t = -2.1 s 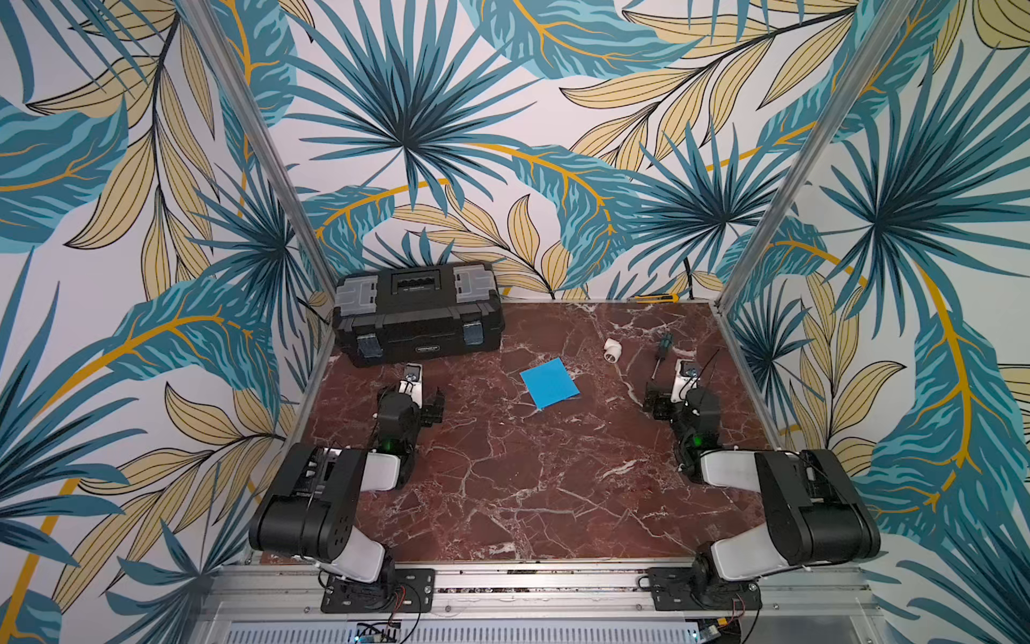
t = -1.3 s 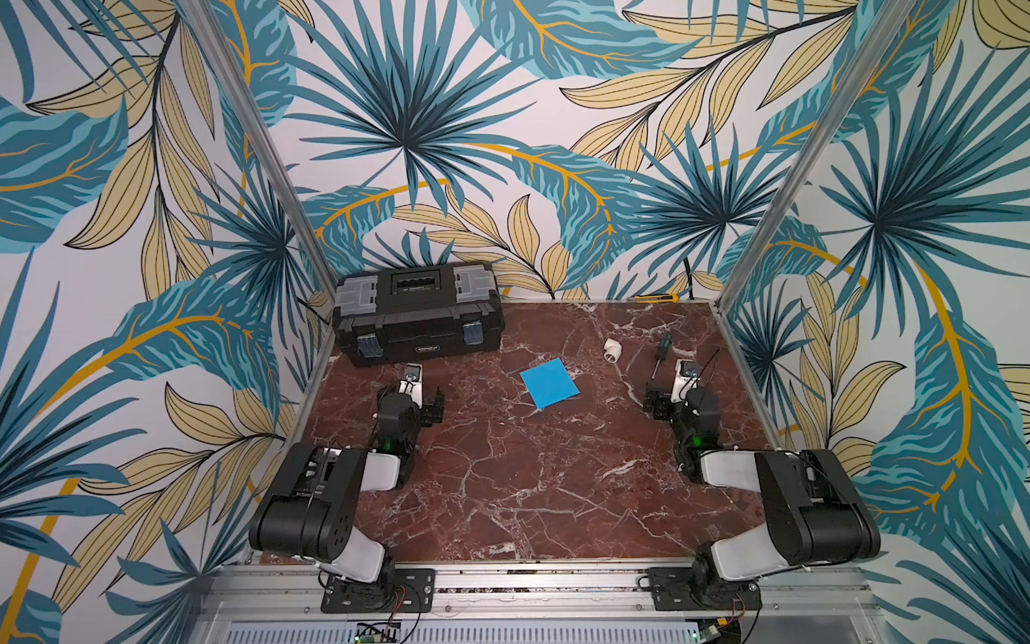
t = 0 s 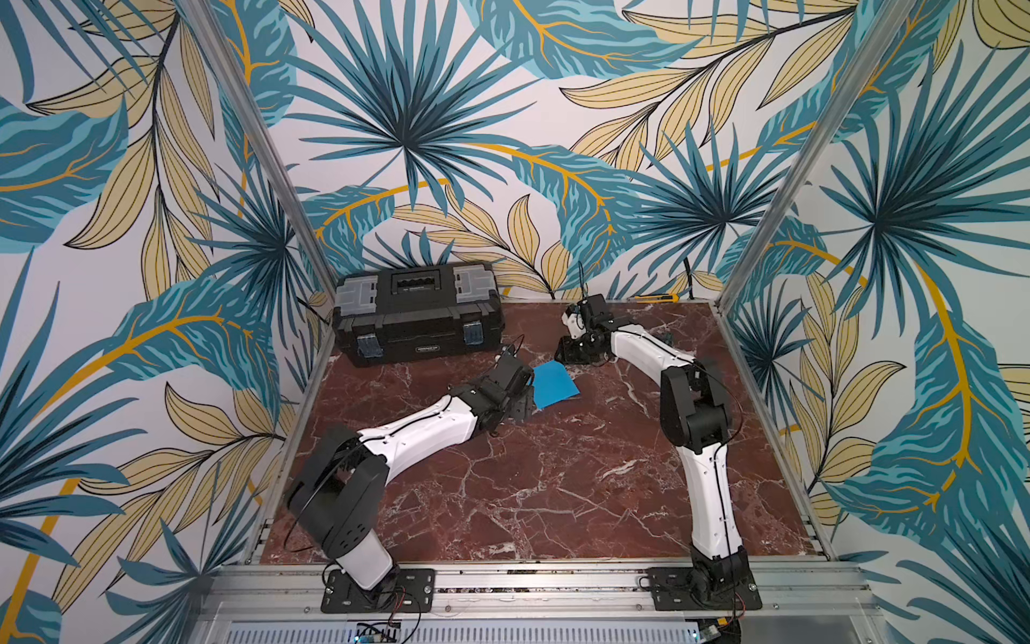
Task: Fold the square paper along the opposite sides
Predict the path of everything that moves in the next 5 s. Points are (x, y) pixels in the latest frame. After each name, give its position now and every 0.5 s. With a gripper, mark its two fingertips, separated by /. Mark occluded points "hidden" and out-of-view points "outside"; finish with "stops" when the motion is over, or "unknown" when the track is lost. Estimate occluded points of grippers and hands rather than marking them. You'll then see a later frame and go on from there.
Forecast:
blue square paper: (549, 383) (549, 383) (549, 383) (549, 384) (550, 386) (550, 388) (563, 378) (584, 353) (585, 366) (582, 367) (578, 370)
robot's left gripper: (494, 392)/(526, 396) (534, 383)/(536, 383) (532, 392)/(532, 392) (531, 391)/(531, 391) (530, 388)/(530, 388) (524, 388)/(524, 388) (503, 346)/(521, 347) (522, 335)/(539, 359) (551, 354)/(552, 383) (565, 372)/(565, 388) (565, 373)/(565, 382)
robot's right gripper: (556, 357)/(566, 357) (555, 356)/(565, 356) (553, 359)/(564, 358) (552, 363)/(562, 362) (556, 370)/(562, 369) (558, 373)/(564, 372) (562, 360)/(567, 360) (601, 334)/(607, 331) (603, 347)/(608, 343) (598, 348)/(603, 344) (593, 351)/(598, 347)

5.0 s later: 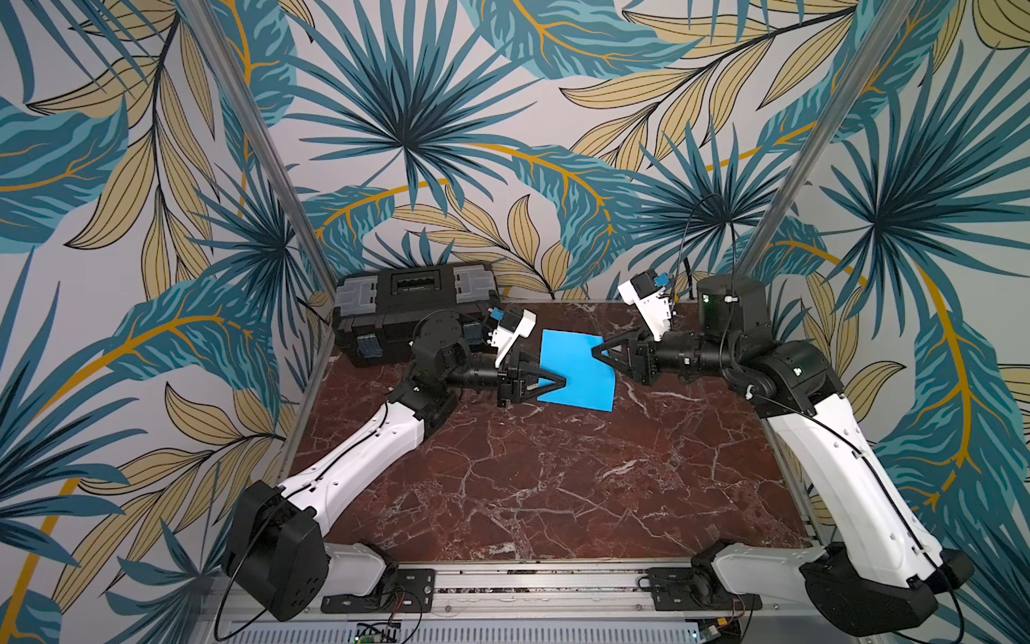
robot's left gripper: (565, 374)/(565, 382) (559, 362)/(560, 373) (558, 362)/(558, 362) (551, 353)/(551, 353) (554, 359)/(554, 359) (552, 348)/(555, 371) (554, 345)/(556, 363) (555, 353)/(556, 360) (550, 353)/(550, 357) (550, 356)/(550, 356) (553, 348)/(553, 348)
robot's right gripper: (593, 351)/(598, 347) (592, 353)/(597, 348) (587, 360)/(603, 345) (596, 384)/(608, 360) (586, 371)/(593, 356) (596, 358)/(596, 358) (597, 369)/(597, 369) (597, 368)/(597, 368) (601, 367)/(601, 367) (601, 367)/(601, 367) (640, 376)/(659, 343)

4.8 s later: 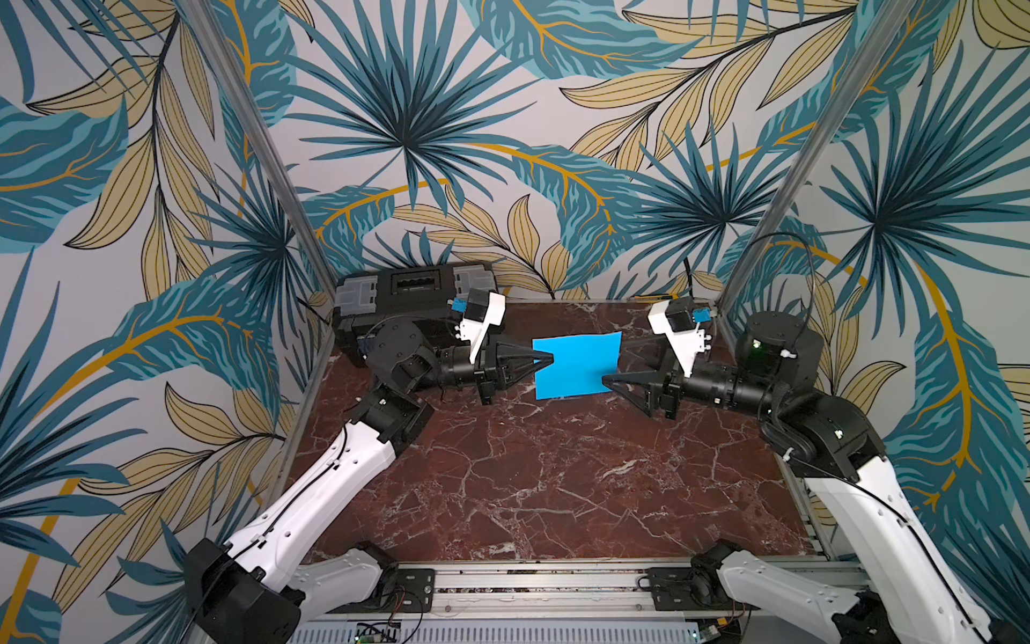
blue square paper: (576, 365) (581, 370) (583, 369) (574, 360) (572, 357) (565, 353) (559, 351) stops
robot's left gripper: (551, 357)/(551, 357) (552, 360)/(552, 360) (555, 352)/(555, 352) (551, 340)/(551, 340) (550, 335)/(550, 335) stops
robot's right gripper: (604, 377)/(617, 348) (630, 374)/(647, 341) (619, 378)/(629, 343) (614, 380)/(618, 345) (608, 378)/(609, 344) (590, 382)/(590, 348) (567, 378)/(567, 344) (552, 367)/(555, 337) stops

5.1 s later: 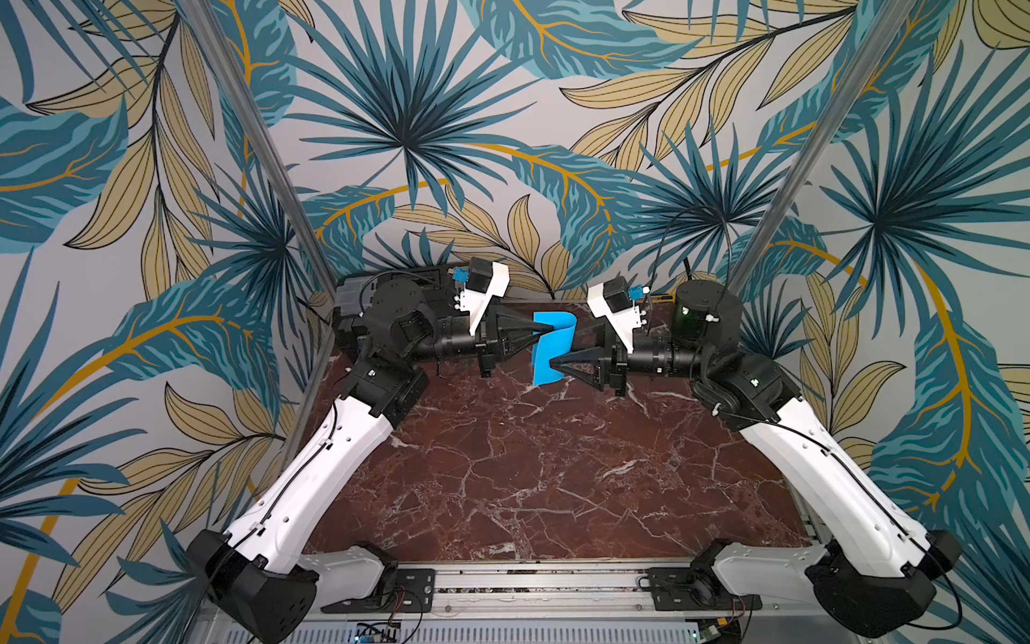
robot's left gripper: (551, 328)/(551, 329) (551, 329)/(551, 329) (551, 328)/(551, 328) (551, 328)/(551, 328) (551, 328)/(551, 328) (551, 328)/(551, 328) (550, 327)/(550, 328) (542, 307)/(548, 338) (483, 284)/(502, 330) (544, 333)/(543, 375) (539, 335)/(537, 377)

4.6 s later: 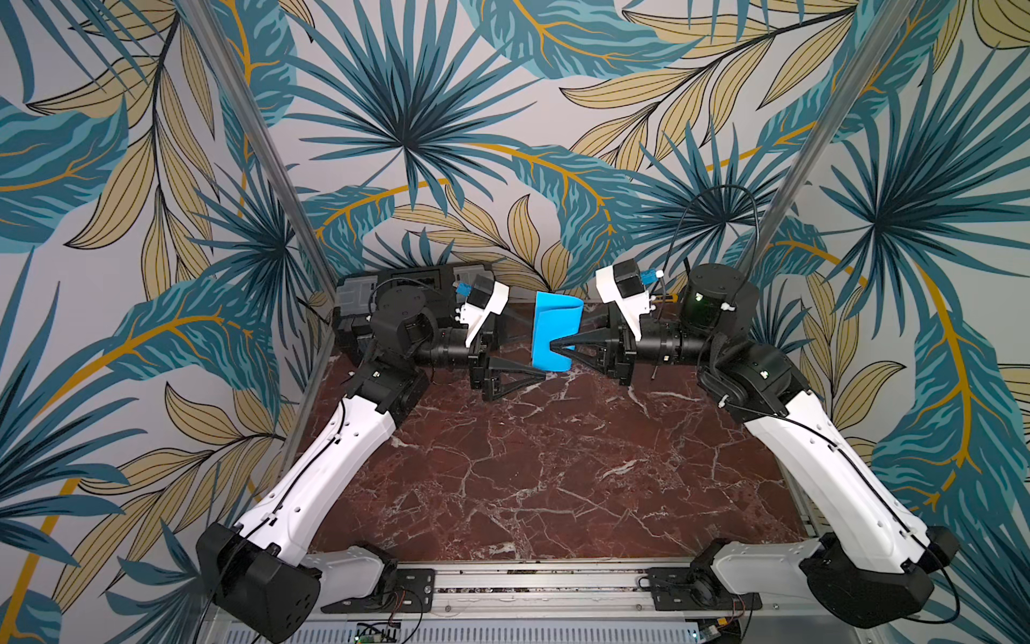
robot's left gripper: (544, 333)/(543, 375) (539, 335)/(538, 376) (540, 339)/(540, 365) (540, 345)/(540, 355) (540, 348)/(540, 350) stops

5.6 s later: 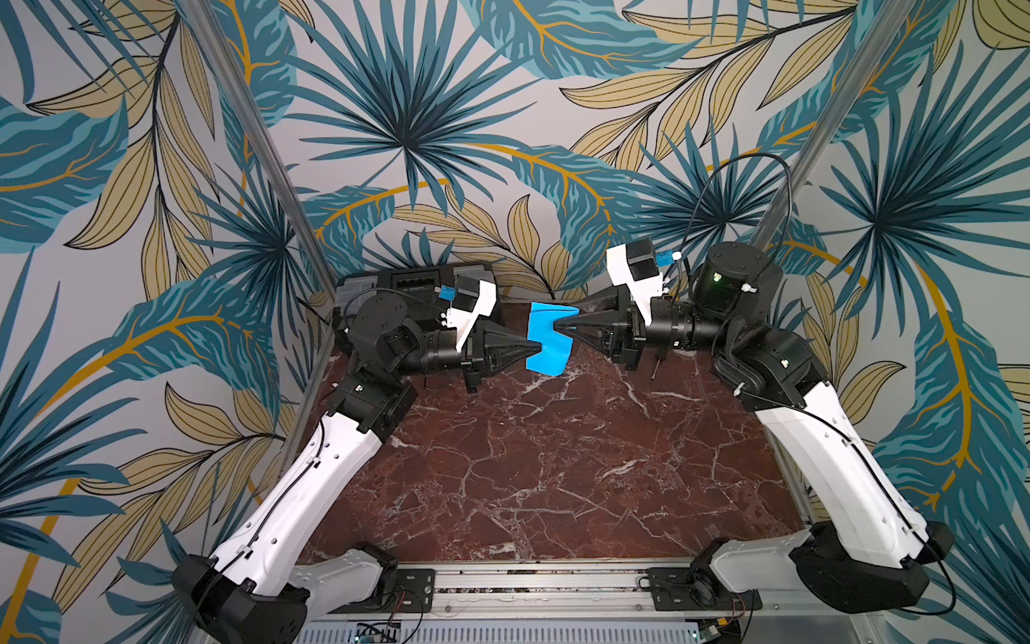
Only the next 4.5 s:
blue square paper: (552, 338) (548, 331) (544, 325) (544, 323) (541, 332) (536, 400) (534, 447) (536, 460) stops
robot's left gripper: (539, 345)/(539, 345) (538, 342)/(538, 342) (533, 335)/(533, 335) (532, 331)/(532, 332) (530, 330)/(530, 330) (526, 399)/(526, 399) (534, 465)/(534, 465) (522, 459)/(546, 457) (455, 442)/(495, 443) (385, 379)/(429, 378)
robot's right gripper: (555, 324)/(556, 315) (552, 340)/(554, 317) (547, 343)/(547, 342) (549, 356)/(549, 346) (555, 380)/(559, 345) (609, 411)/(644, 383) (609, 415)/(648, 395) (608, 416)/(647, 395) (615, 402)/(657, 386) (650, 412)/(692, 411)

